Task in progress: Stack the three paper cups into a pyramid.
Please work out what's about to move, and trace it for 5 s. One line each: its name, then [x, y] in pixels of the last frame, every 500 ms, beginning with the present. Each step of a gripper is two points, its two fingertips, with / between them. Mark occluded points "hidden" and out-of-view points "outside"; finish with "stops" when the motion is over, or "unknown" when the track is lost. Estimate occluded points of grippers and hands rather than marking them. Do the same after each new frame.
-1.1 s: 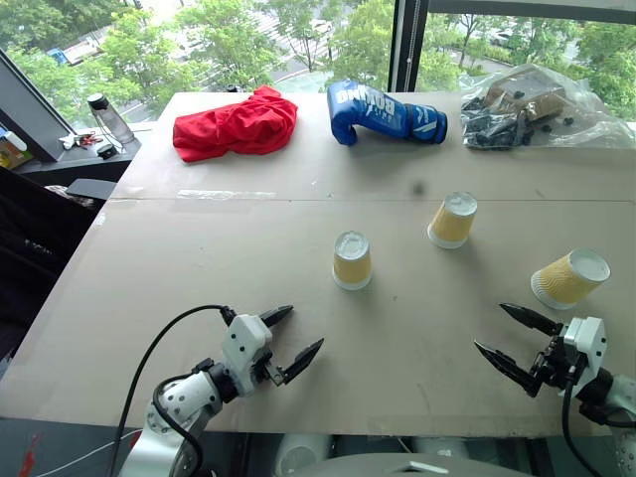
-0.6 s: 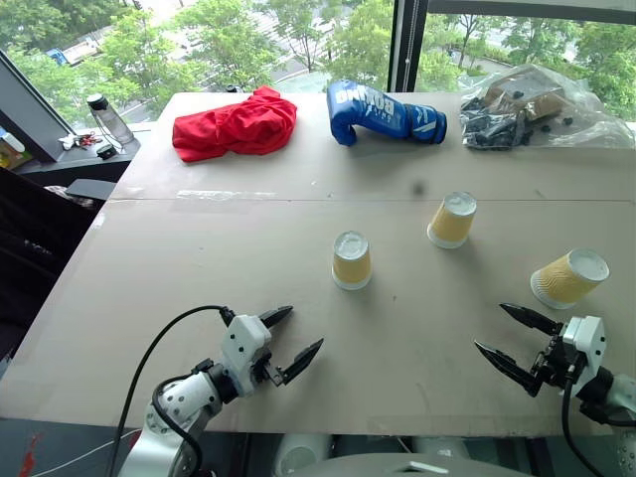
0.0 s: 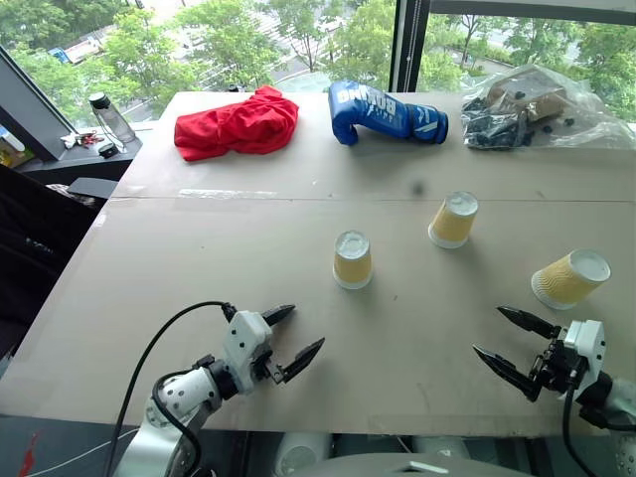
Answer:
yellow paper cup: [352, 260] [352, 260] [354, 258] [361, 253] [377, 242] stops
yellow paper cup: [452, 220] [452, 220] [452, 220] [452, 220] [452, 220] [452, 220] [449, 218] [444, 216] [444, 217] [438, 235] [430, 236]
left gripper: [295, 305]/[325, 338] [321, 256]/[349, 288] [342, 230]/[368, 259] [360, 225]/[384, 247] [377, 213]/[401, 240] [374, 201]/[400, 234] [360, 190]/[386, 228] [353, 191]/[377, 234] [354, 197]/[377, 240] [345, 220]/[366, 263] [343, 218]/[365, 262]
right gripper: [472, 346]/[497, 307] [463, 335]/[486, 289] [457, 324]/[480, 275] [455, 321]/[479, 273] [455, 316]/[481, 270] [450, 292]/[482, 253] [438, 243]/[475, 219] [428, 210]/[464, 195] [430, 202]/[459, 189] [423, 222]/[449, 205] [421, 232]/[450, 211]

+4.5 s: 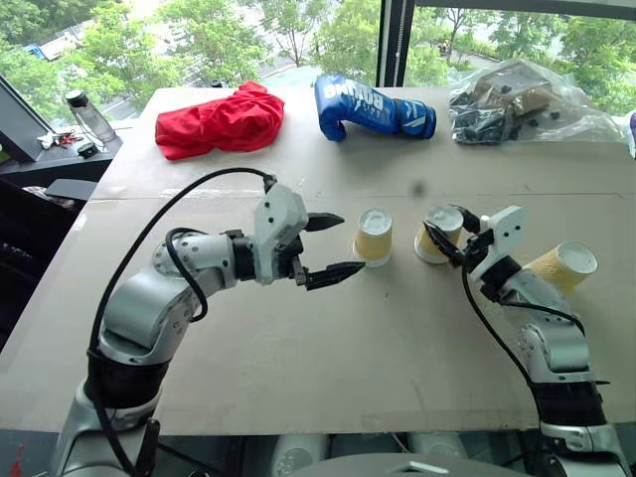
yellow paper cup: [438, 235] [430, 236] [422, 238] stops
yellow paper cup: [567, 278] [567, 278] [567, 278] [566, 277] [558, 272] [558, 272] [540, 252] [508, 217] [457, 191] [411, 201] [411, 208]
left gripper: [345, 220]/[366, 263] [343, 218]/[365, 262] [342, 217]/[364, 260] [359, 206]/[381, 254] [405, 203]/[422, 255] [405, 203]/[422, 255] [392, 205]/[410, 254] [371, 208]/[390, 255] [350, 208]/[372, 253] [342, 206]/[367, 249] [336, 219]/[363, 259]
right gripper: [423, 222]/[449, 205] [421, 232]/[450, 211] [418, 242]/[451, 217] [450, 248]/[491, 222] [553, 233]/[620, 225] [549, 243]/[608, 244] [526, 228]/[577, 226] [495, 197]/[537, 188] [442, 174]/[478, 157] [391, 188]/[425, 162] [404, 201]/[444, 166]

